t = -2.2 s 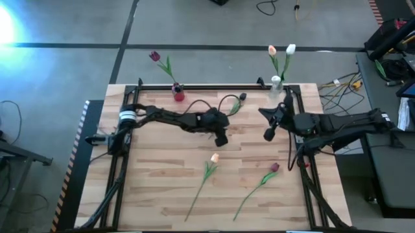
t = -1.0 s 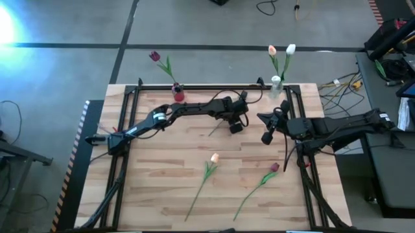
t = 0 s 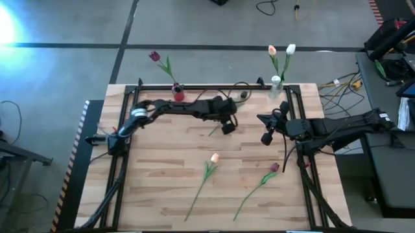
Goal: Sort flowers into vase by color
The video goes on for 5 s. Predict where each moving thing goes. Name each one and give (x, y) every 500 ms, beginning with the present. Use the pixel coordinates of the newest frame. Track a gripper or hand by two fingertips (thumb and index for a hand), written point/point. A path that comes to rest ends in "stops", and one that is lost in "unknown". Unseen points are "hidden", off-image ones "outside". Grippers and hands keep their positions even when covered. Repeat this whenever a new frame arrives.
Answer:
robot's left gripper: (230, 115)/(230, 115) (231, 111)/(232, 114) (234, 110)/(236, 115) (229, 107)/(230, 110) (231, 112)/(231, 112) (224, 112)/(224, 112) (213, 116)/(214, 118) (212, 119)/(214, 123) (210, 124)/(212, 127) (204, 130)/(204, 130) (198, 130)/(198, 130)
robot's right gripper: (257, 116)/(257, 116) (255, 116)/(255, 116) (254, 117)/(254, 117) (254, 118)/(254, 118) (254, 119)/(254, 119) (254, 120)/(254, 120) (253, 119)/(253, 119) (253, 119)/(253, 119) (253, 119)/(253, 119) (249, 122)/(249, 122) (237, 130)/(237, 130)

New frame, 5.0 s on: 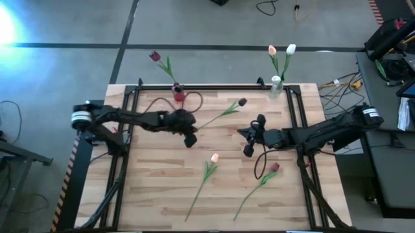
black tulip: (224, 113) (220, 106) (215, 107) (212, 103) (214, 105) (214, 107) (205, 99) (196, 91) (195, 71) (190, 58) (183, 58)
robot's left gripper: (198, 130)/(198, 130) (195, 130)/(195, 130) (195, 133)/(195, 133) (195, 134)/(195, 134) (195, 134)/(195, 134) (194, 135)/(194, 135) (192, 128)/(192, 128) (179, 123)/(181, 128) stops
robot's right gripper: (237, 130)/(237, 130) (219, 132)/(220, 130) (209, 121)/(211, 115) (211, 109)/(213, 105) (210, 111)/(213, 106) (208, 108)/(211, 104) (196, 104)/(196, 104) (187, 90)/(187, 90) (197, 57)/(197, 57) (182, 53)/(182, 53) (176, 56)/(176, 56)

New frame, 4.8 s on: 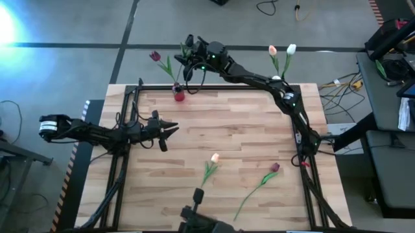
black tulip: (184, 58) (183, 59) (182, 62) (181, 66) (180, 72) (181, 76) stops
human hand: outside outside (191, 226)/(194, 213) (189, 226)/(192, 213) (189, 225)/(191, 211) (196, 226)/(197, 213) (206, 228)/(209, 217) (216, 230)/(221, 221) outside outside outside
robot's left gripper: (178, 125)/(179, 128) (178, 125)/(179, 128) (178, 125)/(179, 128) (178, 125)/(179, 128) (178, 125)/(179, 128) (178, 125)/(179, 128) (178, 125)/(179, 128) (179, 126)/(180, 129) (180, 124)/(181, 127) (193, 130)/(193, 131) (212, 144)/(212, 144)
robot's right gripper: (177, 55)/(177, 55) (176, 56)/(176, 56) (175, 59)/(175, 59) (175, 64)/(175, 63) (173, 71)/(174, 68) (176, 74)/(179, 68) (183, 75)/(187, 68) (194, 79)/(197, 72) (198, 90)/(199, 90) (211, 112)/(211, 112) (230, 124)/(230, 123)

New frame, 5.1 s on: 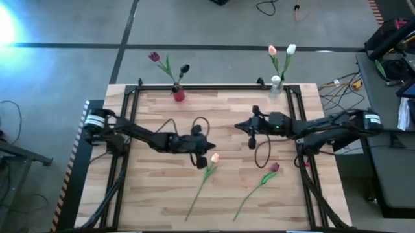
peach tulip: (204, 181) (204, 181) (204, 181) (204, 181) (204, 181) (204, 184) (204, 187) (204, 187) (200, 186) (197, 179) (198, 173)
robot's left gripper: (215, 146)/(215, 146) (232, 160)/(232, 160) (242, 171)/(242, 171) (222, 173)/(222, 173) (207, 170)/(207, 171) (206, 172)/(208, 177) (206, 175)/(208, 180) (206, 176)/(209, 181) (205, 178)/(207, 181) (207, 170)/(207, 170) (205, 171)/(205, 171)
robot's right gripper: (234, 125)/(234, 125) (243, 129)/(243, 128) (243, 127)/(243, 127) (243, 128)/(243, 128) (243, 128)/(243, 128) (243, 128)/(243, 128) (243, 128)/(243, 128) (243, 128)/(243, 128) (243, 128)/(243, 128) (242, 135)/(242, 135) (242, 135)/(242, 135)

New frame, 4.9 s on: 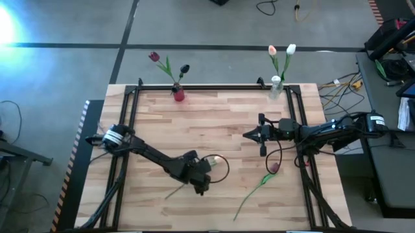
peach tulip: (196, 176) (207, 161) (205, 146) (203, 134) (205, 130) (206, 126) (221, 110) (258, 86) (279, 76) (307, 76) (307, 74)
robot's left gripper: (204, 171)/(204, 171) (213, 158)/(213, 158) (210, 134)/(210, 134) (204, 133)/(204, 133) (203, 129)/(203, 129) (203, 124)/(203, 125) (201, 124)/(202, 130) stops
robot's right gripper: (242, 135)/(242, 135) (241, 137)/(241, 137) (230, 140)/(229, 135) (208, 134)/(209, 126) (202, 129)/(202, 125) (202, 125)/(202, 125) (218, 107)/(218, 107) (256, 81)/(256, 81) (281, 73)/(281, 73) (304, 71)/(304, 71) (306, 67)/(306, 67)

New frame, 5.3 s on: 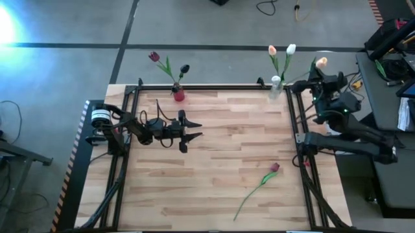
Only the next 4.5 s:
peach tulip: (307, 73) (301, 69) (294, 64) (289, 61) (287, 63) (287, 66) (286, 71) (285, 76) (285, 79) (285, 80)
robot's left gripper: (202, 126)/(203, 133) (202, 126)/(203, 132) (202, 126)/(203, 133) (202, 126)/(203, 133) (202, 126)/(203, 133) (202, 126)/(203, 132) (202, 126)/(203, 132) (202, 126)/(203, 132) (204, 132)/(205, 137) (218, 158)/(218, 158)
robot's right gripper: (306, 65)/(306, 65) (301, 57)/(301, 57) (295, 56)/(295, 56) (293, 53)/(293, 53) (292, 54)/(295, 54) (290, 54)/(297, 54) (289, 56)/(298, 56) (290, 53)/(301, 52) (286, 58)/(287, 58) (269, 88)/(269, 87)

